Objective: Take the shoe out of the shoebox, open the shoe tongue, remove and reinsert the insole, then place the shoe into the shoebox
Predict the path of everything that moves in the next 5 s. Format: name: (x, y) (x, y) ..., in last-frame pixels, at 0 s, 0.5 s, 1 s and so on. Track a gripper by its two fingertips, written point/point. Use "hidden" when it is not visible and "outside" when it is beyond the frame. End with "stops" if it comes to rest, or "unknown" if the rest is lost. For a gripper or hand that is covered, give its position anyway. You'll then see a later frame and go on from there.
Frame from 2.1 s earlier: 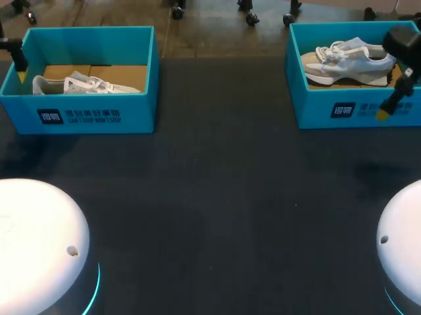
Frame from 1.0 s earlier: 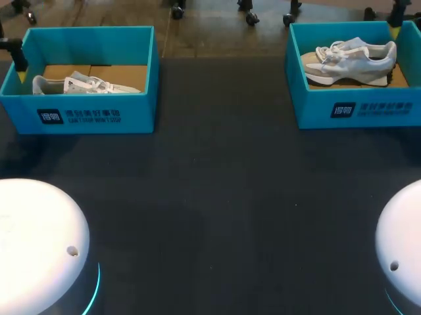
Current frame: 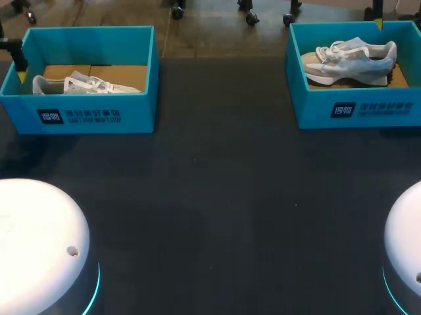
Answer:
white and beige sneaker: (349, 63) (349, 63) (349, 63) (349, 63) (349, 63) (349, 63) (349, 63) (350, 63) (349, 63) (347, 59) (350, 40)
robot's right gripper: (382, 29)/(418, 23) (385, 30)/(419, 26) (383, 37)/(416, 33) (379, 46)/(410, 41) (378, 51)/(408, 45) (379, 55)/(408, 51) (379, 62)/(407, 59) (376, 68)/(402, 66) (384, 69)/(394, 69) (387, 66)/(392, 65) (397, 42)/(402, 42)

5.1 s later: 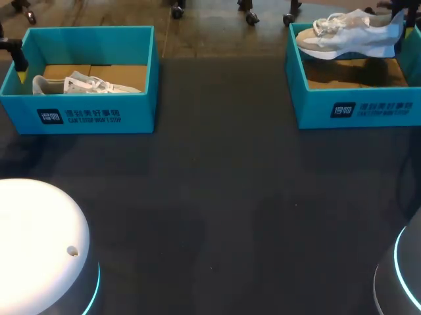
white and beige sneaker: (351, 36) (351, 22) (354, 9) (367, 1) (370, 3) (366, 10) (357, 22) (343, 39) (316, 69) (309, 81) (276, 126)
robot's right gripper: (398, 37)/(404, 37) (402, 16)/(408, 15) (403, 14)/(409, 13) outside outside outside (420, 20)/outside (398, 40)/(405, 39) (378, 72)/(385, 71) (377, 76)/(384, 75) (339, 129)/(346, 129)

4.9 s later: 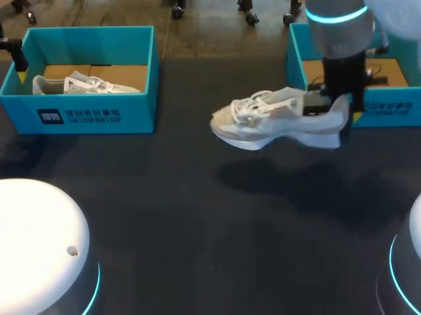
white and beige sneaker: (281, 119) (258, 152) (235, 184) (224, 198) (216, 208) (208, 217) stops
robot's right gripper: (344, 122)/(351, 121) (342, 136)/(349, 136) (306, 181)/(313, 180) (278, 205)/(285, 204) (270, 213)/(276, 213) (268, 217)/(274, 217) (263, 221)/(276, 220) (251, 211)/(288, 209) (256, 190)/(295, 180) (285, 187)/(319, 173) (302, 182)/(330, 168)

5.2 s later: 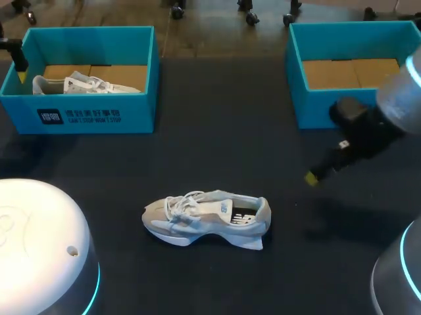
robot's right gripper: (310, 183)/(332, 170) (333, 193)/(338, 176) (336, 199)/(337, 177) (335, 222)/(334, 192) (331, 235)/(332, 205) (315, 245)/(318, 213) (308, 248)/(310, 216) (288, 241)/(292, 211) (274, 245)/(281, 216) (261, 242)/(269, 213) (252, 239)/(259, 210)

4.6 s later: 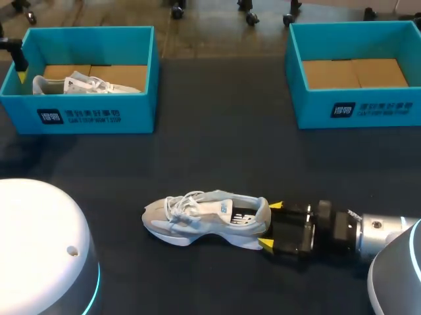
robot's left gripper: (21, 80)/outside (21, 80)/outside (21, 80)/outside (21, 80)/outside (21, 80)/outside (21, 80)/outside (21, 80)/outside (49, 93)/(9, 100) (55, 101)/(18, 116) (77, 126)/(52, 149) (91, 147)/(84, 174)
robot's right gripper: (259, 241)/(266, 212) (250, 238)/(257, 209) (242, 239)/(247, 210) (237, 238)/(242, 210) (239, 234)/(241, 207) (240, 228)/(239, 202) stops

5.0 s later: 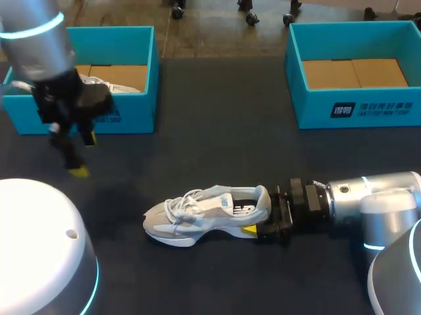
robot's left gripper: (91, 147)/(84, 174) (97, 149)/(112, 172) (135, 171)/(168, 184) (139, 177)/(180, 175) (170, 195)/(209, 185) (188, 196)/(227, 190) (200, 198)/(238, 194) (203, 203)/(239, 203) (199, 204)/(230, 208) (199, 199)/(216, 205) (207, 200)/(209, 200)

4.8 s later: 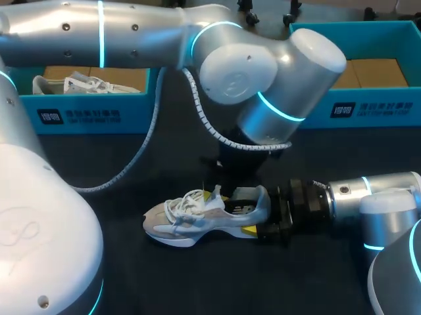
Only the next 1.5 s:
robot's left gripper: (204, 198)/(215, 201) (196, 195)/(198, 195) (166, 195)/(168, 195) (151, 213)/(153, 213)

